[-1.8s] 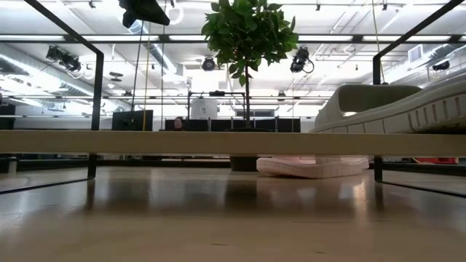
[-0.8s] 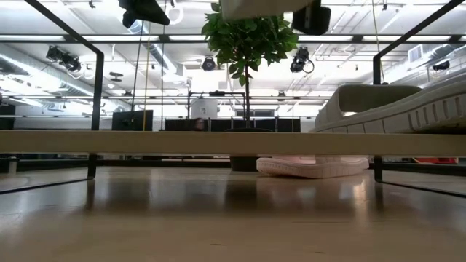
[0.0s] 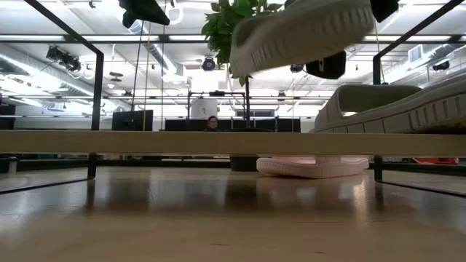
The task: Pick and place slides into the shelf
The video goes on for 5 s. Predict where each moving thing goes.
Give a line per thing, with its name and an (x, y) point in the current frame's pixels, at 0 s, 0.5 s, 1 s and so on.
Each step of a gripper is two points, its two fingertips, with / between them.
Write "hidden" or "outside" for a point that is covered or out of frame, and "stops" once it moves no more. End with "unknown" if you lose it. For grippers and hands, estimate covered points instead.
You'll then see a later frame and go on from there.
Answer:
beige slide sandal: (301, 33) (302, 48) (311, 76) (311, 87) (312, 87) (325, 76) (323, 81) (321, 86) (317, 87) stops
robot's right gripper: (272, 31)/(272, 33) (267, 40)/(267, 42) (266, 55)/(266, 57) (268, 63)/(269, 65) (269, 64)/(269, 66) (272, 58)/(272, 60) (272, 61)/(273, 63) (272, 62)/(272, 64) (272, 62)/(273, 64) (265, 76)/(266, 78) (269, 82)/(269, 83)

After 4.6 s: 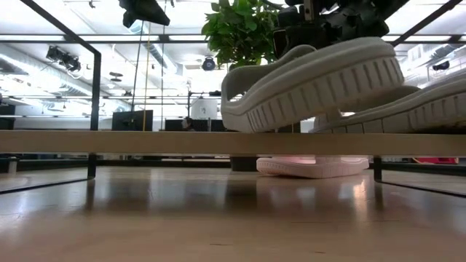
beige slide sandal: (311, 87) (315, 89) (318, 91) (322, 92) (324, 93) (326, 92) stops
robot's left gripper: (168, 24)/(169, 23) (168, 24)/(168, 23) (168, 24)/(169, 23) (168, 24)/(169, 23) (168, 24)/(169, 23) (168, 24)/(169, 23) (168, 24)/(169, 23) (168, 24)/(168, 23) (168, 38)/(169, 35) (189, 57)/(191, 52) (194, 55)/(197, 48)
robot's right gripper: (265, 77)/(265, 79) (271, 85)/(271, 87) (271, 88)/(271, 90) (273, 95)/(273, 97) (274, 99)/(274, 100) (277, 96)/(277, 107) (278, 90)/(277, 108) (297, 51)/(294, 72) (346, 50)/(350, 60) (354, 82)/(363, 89) (351, 125)/(363, 133)

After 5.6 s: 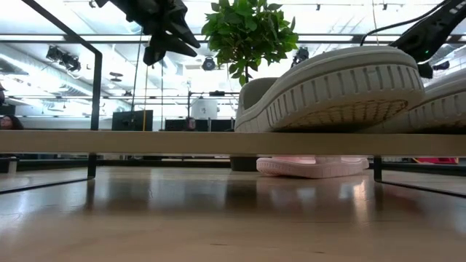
pink slide sandal: (313, 162) (313, 162) (312, 162) (310, 160) (316, 158) hidden (339, 56) (353, 0) hidden hidden hidden
robot's left gripper: (195, 55)/(198, 48) (195, 55)/(198, 48) (195, 54)/(198, 48) (195, 55)/(198, 48) (195, 55)/(198, 48) (195, 54)/(198, 49) (195, 54)/(198, 48) (201, 44)/(203, 36) (200, 44)/(203, 36) (188, 37)/(189, 29) (158, 14)/(157, 6)
robot's right gripper: (338, 143)/(358, 156) (334, 155)/(351, 166) (338, 163)/(352, 173) (343, 169)/(347, 172) (350, 152)/(353, 154) (358, 112)/(360, 115) (367, 50)/(369, 52) outside outside outside outside

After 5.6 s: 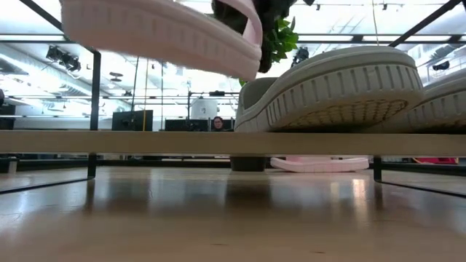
pink slide sandal: (164, 25) (146, 31) (137, 71) (157, 84) (157, 90) (151, 90) (152, 91) (151, 92) (149, 89) stops
robot's right gripper: (208, 42)/(209, 46) (191, 65)/(192, 70) (198, 80)/(199, 83) (203, 84)/(204, 88) (206, 93)/(208, 96) (203, 97)/(205, 100) (202, 96)/(207, 105) (203, 107)/(208, 117) (204, 110)/(212, 122) (241, 76)/(248, 91) (332, 54)/(343, 57)

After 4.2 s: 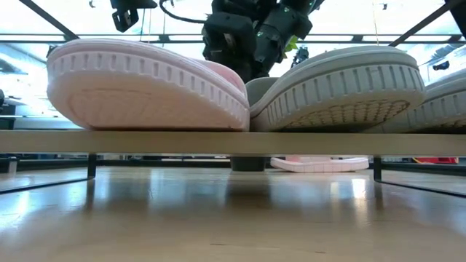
pink slide sandal: (320, 160) (320, 160) (320, 160) (320, 160) (320, 160) (320, 160) (320, 160) (320, 160) (320, 157) hidden (349, 13)
robot's right gripper: (205, 107)/(214, 121) (284, 59)/(290, 71) (357, 75)/(371, 76) (364, 114)/(390, 124) (352, 130)/(375, 146) (351, 139)/(373, 154) (340, 149)/(361, 163) (342, 158)/(358, 167) (349, 154)/(352, 156) (347, 96)/(350, 98) (368, 27)/(371, 29)

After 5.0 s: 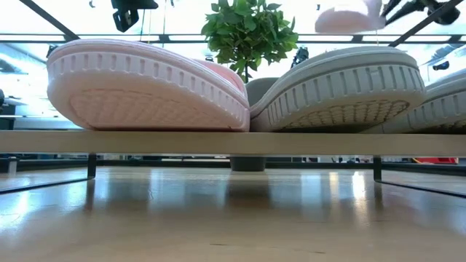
pink slide sandal: (349, 13) hidden hidden hidden hidden hidden (46, 33) (40, 54) (40, 68) (38, 88) (36, 89)
robot's right gripper: (368, 27)/(371, 29) outside outside outside (147, 33)/(151, 39) (150, 54)/(154, 59) (148, 65)/(152, 70) (141, 82)/(145, 87) (144, 91)/(148, 96) (140, 86)/(151, 99) (145, 92)/(158, 105)

